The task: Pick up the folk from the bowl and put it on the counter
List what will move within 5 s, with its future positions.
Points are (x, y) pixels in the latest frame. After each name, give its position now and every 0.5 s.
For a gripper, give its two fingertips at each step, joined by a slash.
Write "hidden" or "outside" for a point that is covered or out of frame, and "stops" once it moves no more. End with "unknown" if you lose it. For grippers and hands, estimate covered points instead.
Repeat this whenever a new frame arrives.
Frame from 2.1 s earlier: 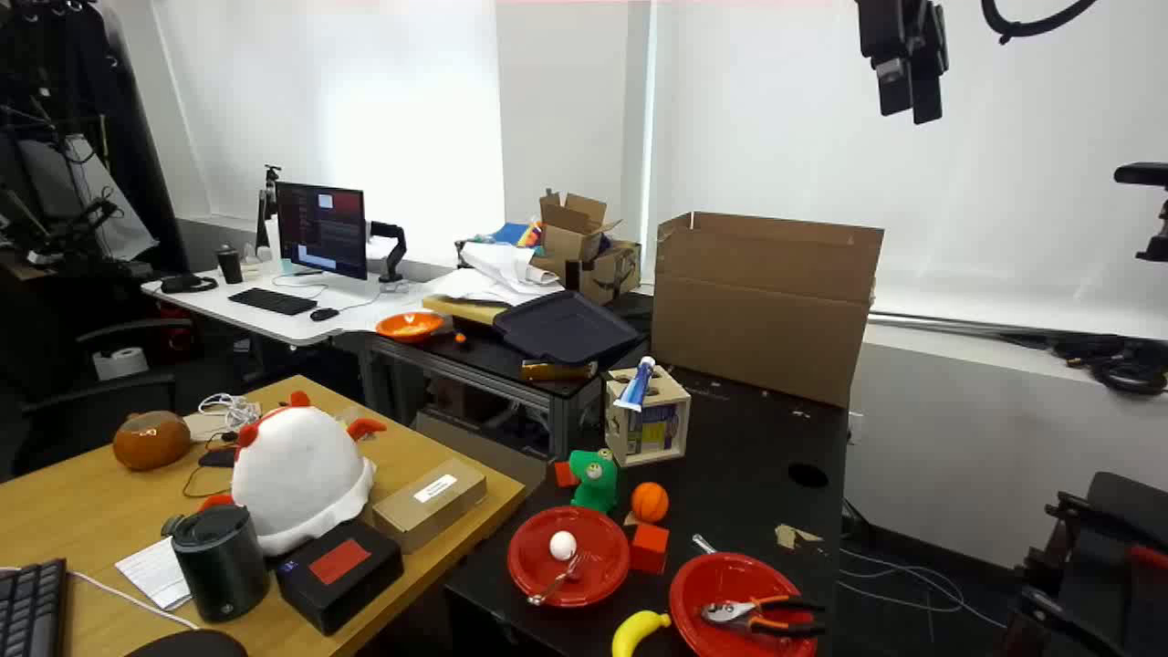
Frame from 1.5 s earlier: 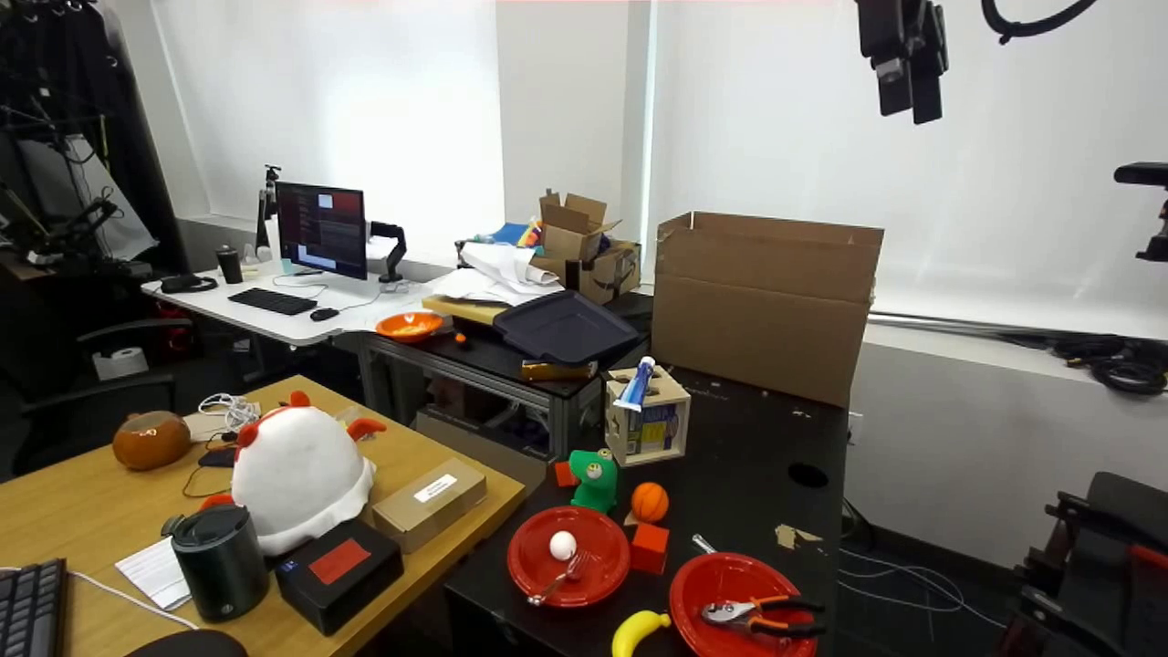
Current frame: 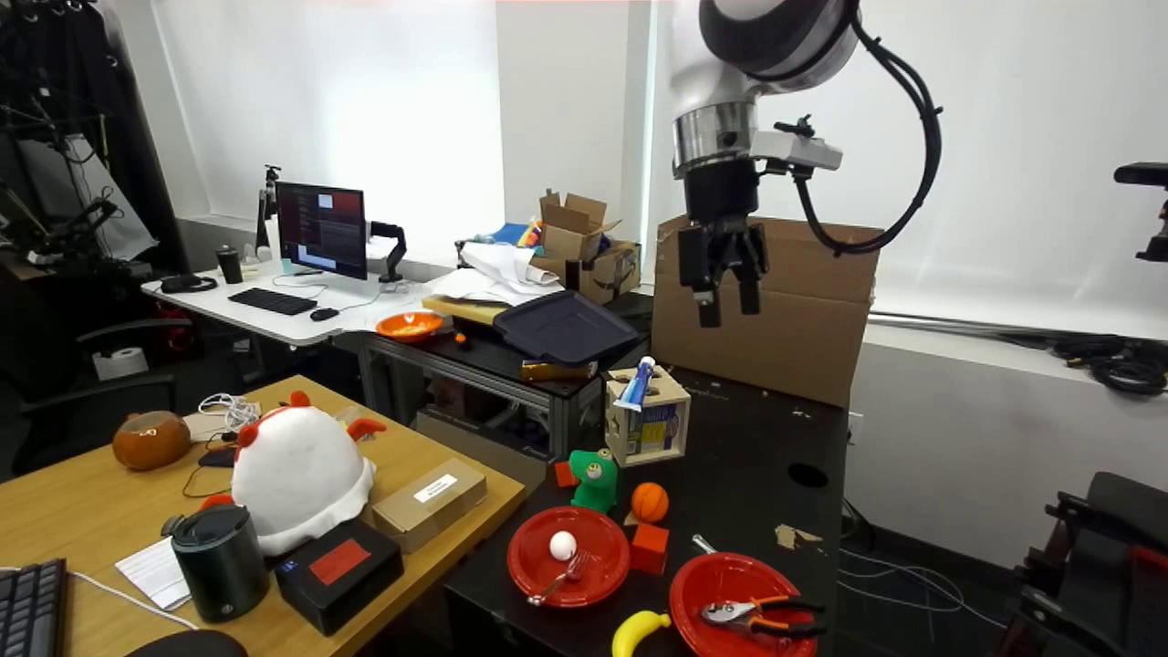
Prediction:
gripper: (747, 314)/(711, 325) (641, 356)/(596, 368) (561, 415)/(496, 431) (557, 440)/(485, 454) (565, 479)/(490, 496) (580, 534)/(507, 553) (579, 577)/(505, 592) (584, 580)/(512, 590) (565, 578)/(495, 582) (565, 585)/(495, 589) (564, 595)/(499, 598)

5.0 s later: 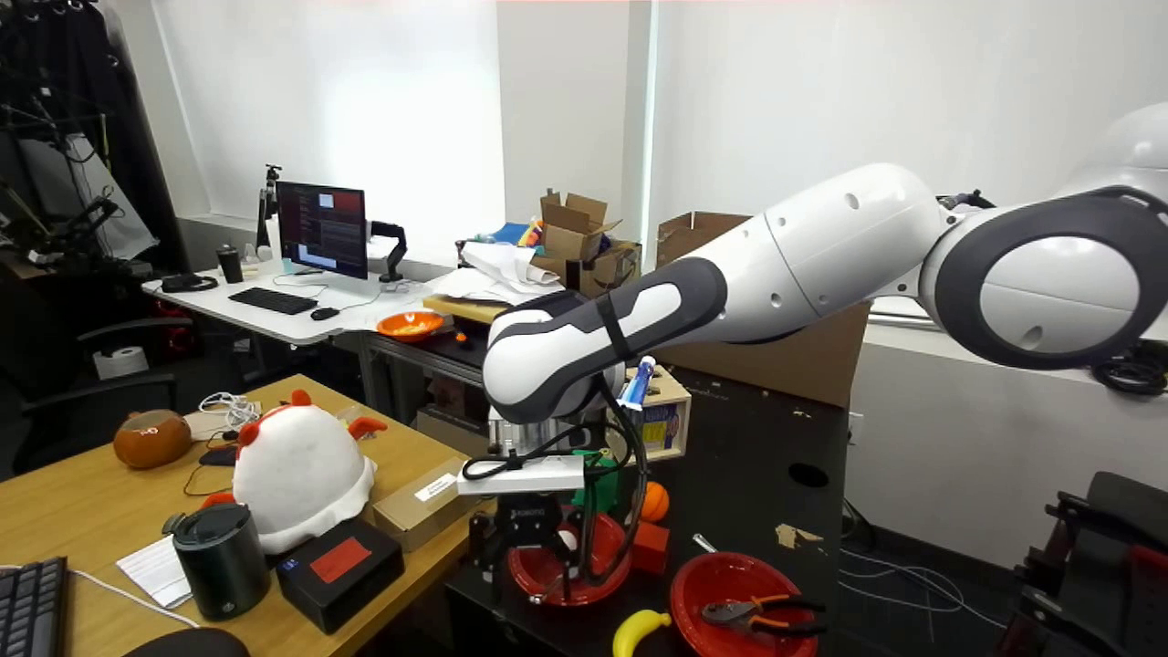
silver fork: (557, 580) (554, 578) (546, 569) (543, 535) (540, 500) (541, 468) (552, 444) (558, 436) (584, 451) (627, 468) (673, 483)
white ball: (562, 544) (562, 544) (557, 544) (557, 542) (557, 540) (554, 542) (542, 559) (548, 571) (557, 574) stops
gripper: (564, 595)/(499, 598) (548, 598)/(523, 599) (536, 596)/(532, 596) (516, 555)/(513, 555) (516, 506)/(513, 505) (541, 482)/(538, 482) (555, 443)/(552, 443) (551, 429)/(548, 429) (578, 453)/(575, 453) (606, 474)/(603, 473) (644, 484)/(642, 484)

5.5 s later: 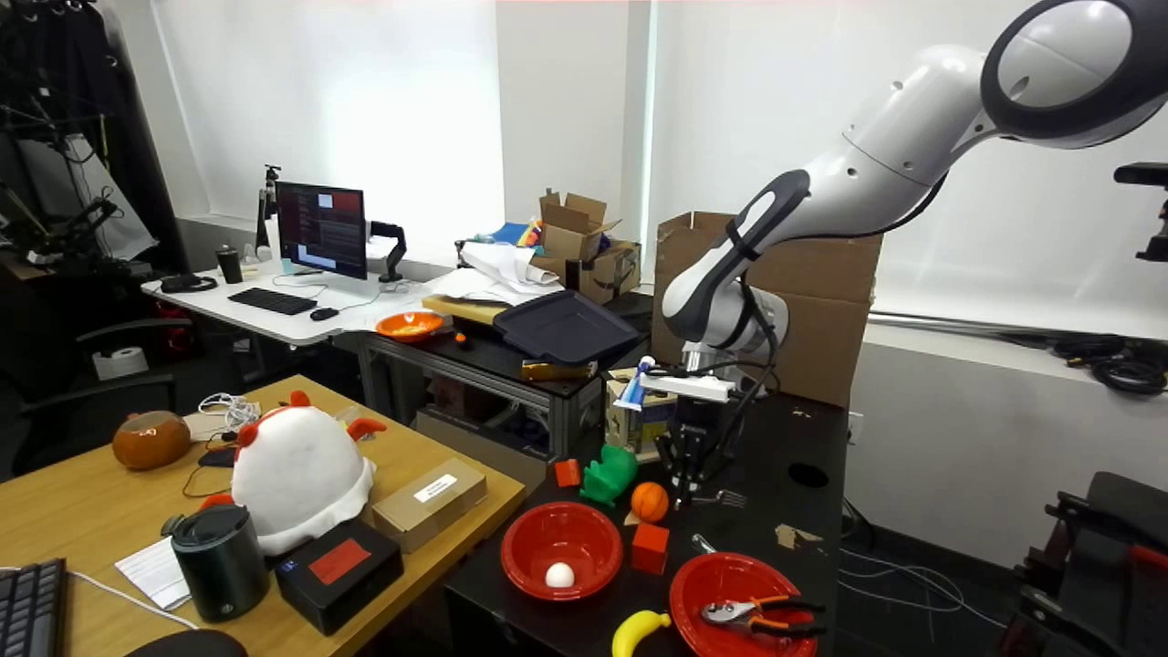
silver fork: (715, 498) (724, 500) (733, 501) (741, 501) (748, 506) (746, 522) stops
gripper: (684, 505)/(682, 504) (724, 514)/(721, 513) (715, 516)/(712, 515) (721, 523)/(717, 522) (734, 520)/(721, 517) (735, 516)/(691, 505) (697, 470)/(637, 456) (710, 425)/(653, 419) (772, 397)/(732, 397) (830, 373)/(808, 377) (839, 361)/(832, 368)

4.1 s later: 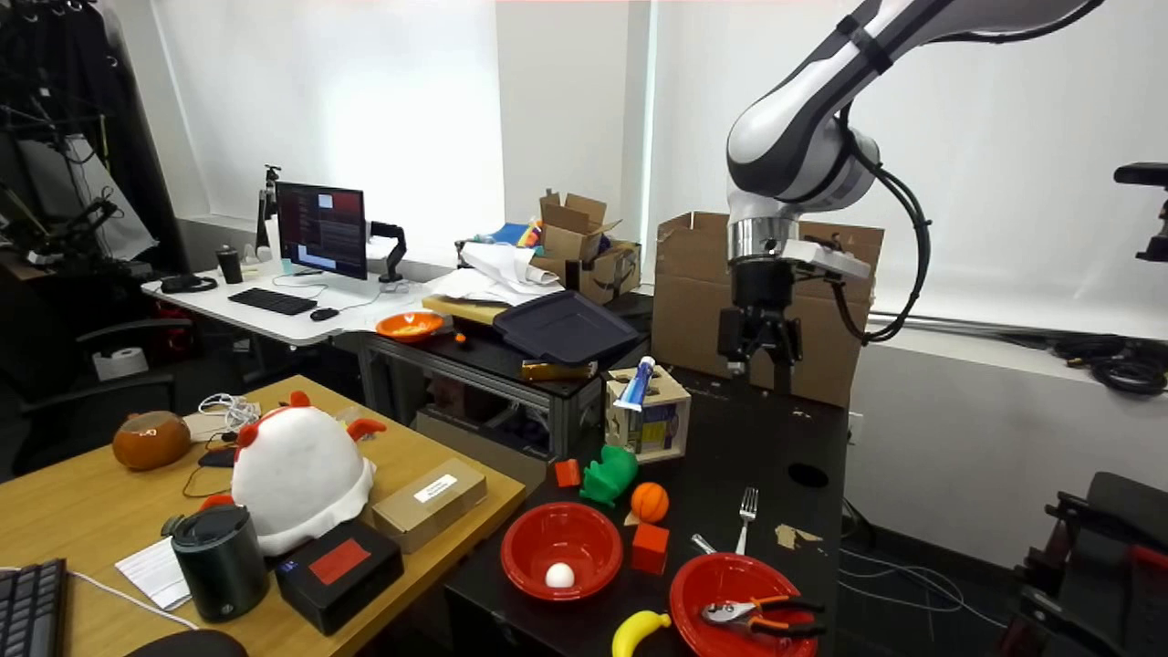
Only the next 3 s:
gripper: (780, 394)/(743, 393) (834, 371)/(815, 375) (837, 360)/(831, 367) (825, 354)/(827, 365) (831, 361)/(833, 370) stops

